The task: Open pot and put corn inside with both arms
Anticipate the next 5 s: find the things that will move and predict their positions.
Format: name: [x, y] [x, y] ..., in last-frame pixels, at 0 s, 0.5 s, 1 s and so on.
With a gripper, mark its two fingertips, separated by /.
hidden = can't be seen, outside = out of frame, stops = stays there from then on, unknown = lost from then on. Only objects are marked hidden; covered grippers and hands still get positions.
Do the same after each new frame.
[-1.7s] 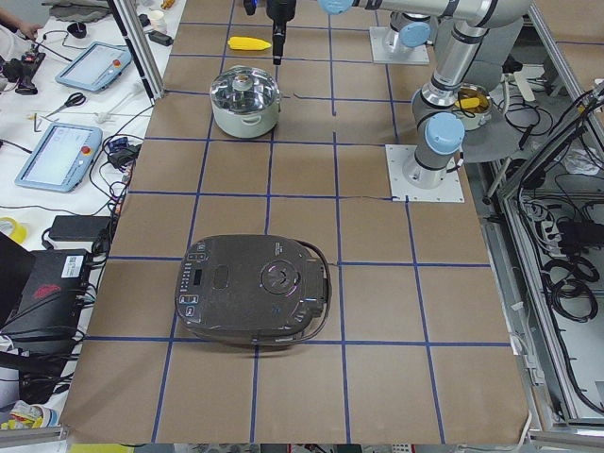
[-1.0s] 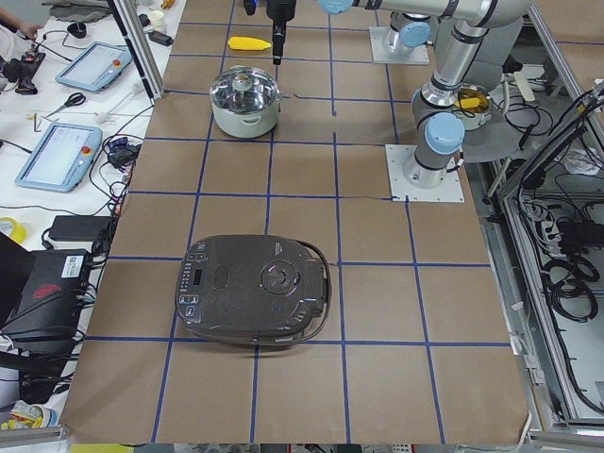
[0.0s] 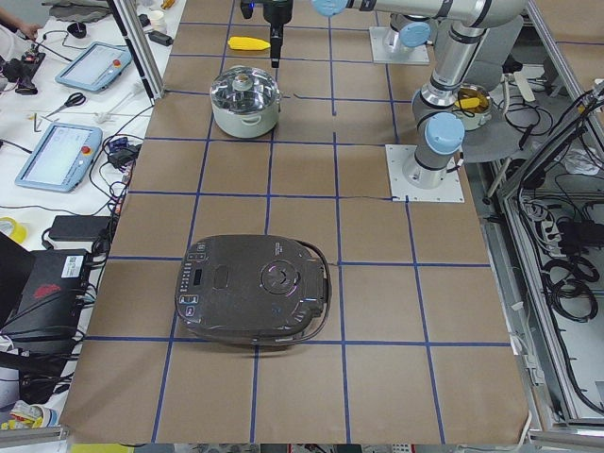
robot's left gripper: [275, 69]/[276, 51] [276, 66]/[276, 48] [275, 65]/[276, 47] [268, 64]/[268, 46] [253, 69]/[254, 51] [247, 81]/[246, 64] [243, 87]/[243, 70] [244, 90]/[244, 73] [245, 92]/[245, 77] stops

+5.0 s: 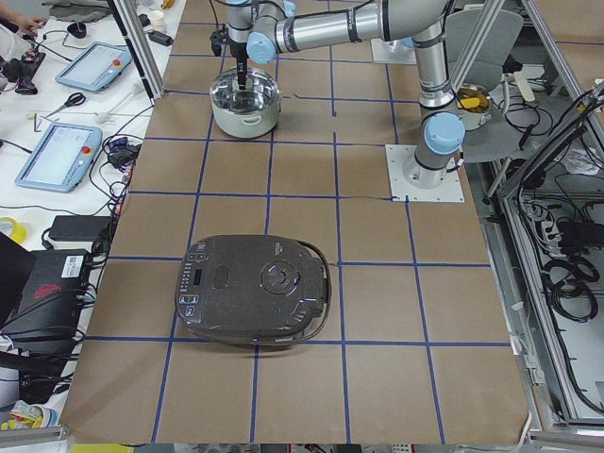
glass pot lid: [244, 89] [241, 86] [237, 83] [236, 105] [239, 154] [244, 182] [251, 190] [258, 195] [261, 195] [264, 194] [266, 195]
yellow corn cob: hidden hidden hidden [248, 43] [248, 43] [248, 43] [248, 43] [247, 41] [241, 33] [236, 25] [231, 27]
robot's left gripper: [243, 92]/[242, 78] [242, 90]/[242, 81] [238, 82]/[238, 73] [227, 99]/[227, 89] [231, 155]/[232, 144] [243, 188]/[243, 176] [250, 195]/[250, 184] [256, 196]/[256, 184] [260, 195]/[260, 183] [264, 194]/[263, 183] [265, 194]/[264, 183]
robot's right gripper: outside outside outside outside [257, 11]/outside [250, 40]/[252, 28] [247, 53]/[249, 41] [248, 54]/[248, 47] [245, 43]/[245, 39] [239, 24]/[239, 20] [230, 34]/[231, 29]

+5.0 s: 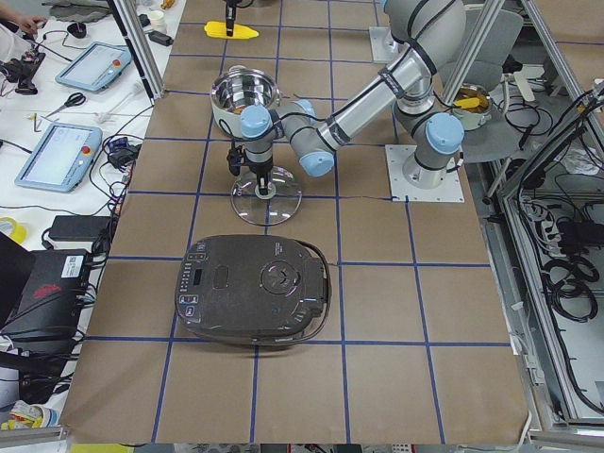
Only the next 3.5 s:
yellow corn cob: [230, 31] [238, 64] [244, 88] [244, 97] [245, 100] [245, 104] stops
robot's left gripper: [265, 195]/[264, 183] [265, 195]/[263, 180] [266, 176]/[264, 155] [270, 130]/[270, 108] [276, 95]/[275, 74] [280, 82]/[278, 62] [279, 67]/[278, 48] [270, 62]/[270, 43]
robot's right gripper: [230, 37]/[231, 32] [238, 78]/[238, 72] [245, 101]/[245, 96] [246, 108]/[246, 101] [250, 87]/[248, 71] [261, 37]/[262, 22] [283, 6]/outside outside

